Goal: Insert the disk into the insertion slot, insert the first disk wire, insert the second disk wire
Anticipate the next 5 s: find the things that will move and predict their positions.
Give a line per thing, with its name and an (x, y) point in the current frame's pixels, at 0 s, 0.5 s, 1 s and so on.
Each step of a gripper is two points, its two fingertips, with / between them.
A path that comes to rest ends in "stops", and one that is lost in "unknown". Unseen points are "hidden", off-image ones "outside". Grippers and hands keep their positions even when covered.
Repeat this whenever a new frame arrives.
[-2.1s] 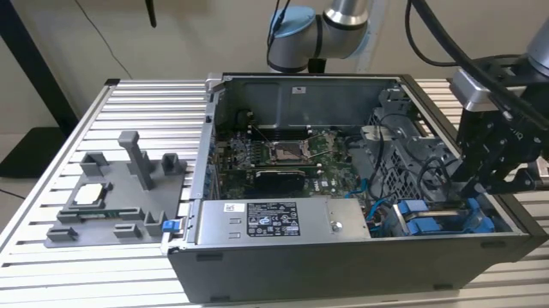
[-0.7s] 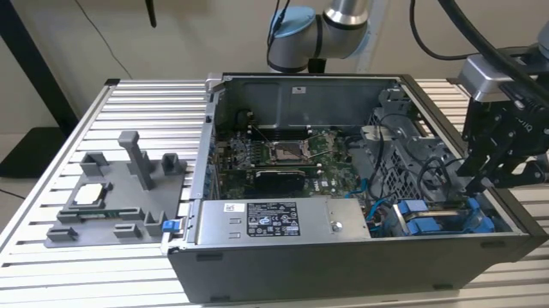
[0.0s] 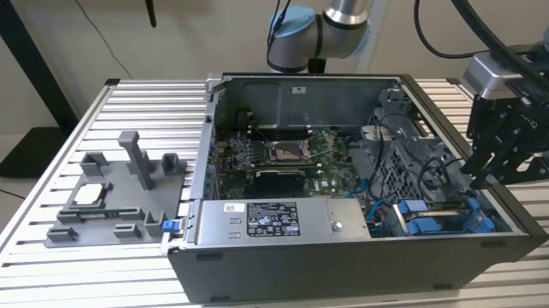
gripper: (461, 150)/(496, 201) (464, 149)/(500, 200) (465, 149)/(500, 200) (465, 149)/(501, 200) (465, 149)/(501, 200) (465, 147)/(499, 198) (465, 145)/(497, 195) (469, 143)/(501, 194) (471, 143)/(503, 194) (469, 143)/(499, 194) (475, 169)/(475, 169)

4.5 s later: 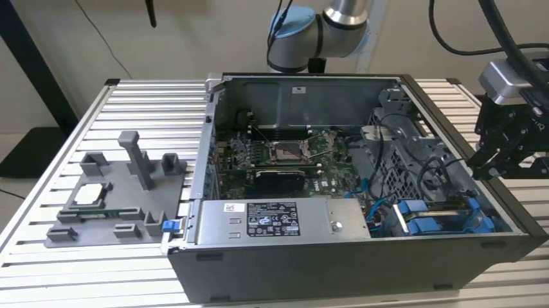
black disk cable: (438, 174) (438, 173) (438, 173) (438, 173) (437, 173) (437, 172) (437, 170) (432, 170) (427, 169) (422, 168) (419, 168)
gripper: (469, 143)/(499, 194) (475, 169)/(475, 169) (475, 169)/(475, 169) (475, 169)/(475, 169) (475, 169)/(475, 169) (475, 169)/(475, 169) (477, 165)/(477, 165) (470, 164)/(470, 164) (459, 163)/(459, 163) (449, 163)/(449, 163) (440, 163)/(440, 163)

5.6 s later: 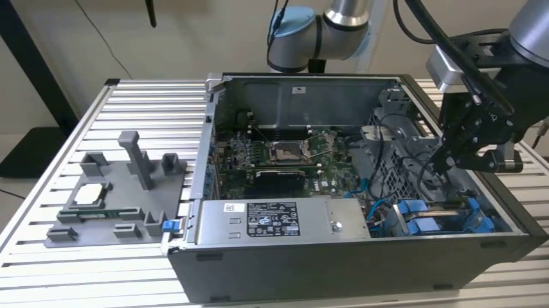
gripper: (439, 164)/(439, 164) (439, 165)/(439, 165) (439, 166)/(439, 166) (439, 168)/(439, 168) (439, 168)/(439, 168) (439, 168)/(439, 168) (438, 170)/(438, 170) (438, 174)/(438, 174) (438, 178)/(438, 178) stops

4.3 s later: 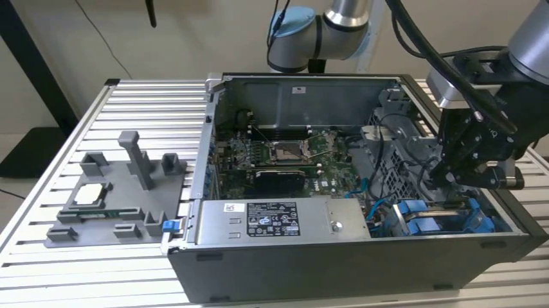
gripper: (438, 180)/(438, 180) (437, 181)/(437, 181) (437, 181)/(437, 181) (436, 182)/(436, 182) (434, 184)/(434, 184) (432, 186)/(432, 186) (436, 190)/(436, 190) (438, 194)/(438, 194) stops

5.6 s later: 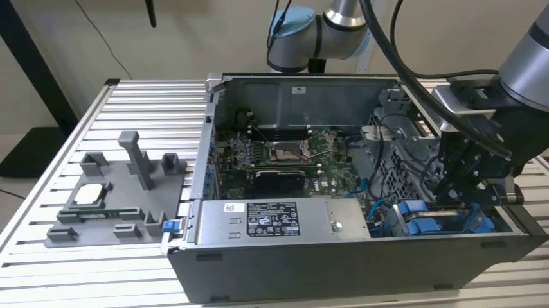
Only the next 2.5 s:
gripper: (441, 197)/(441, 197) (441, 198)/(441, 198) (431, 170)/(459, 223) (436, 163)/(465, 216) (439, 157)/(469, 211) (443, 151)/(475, 205)

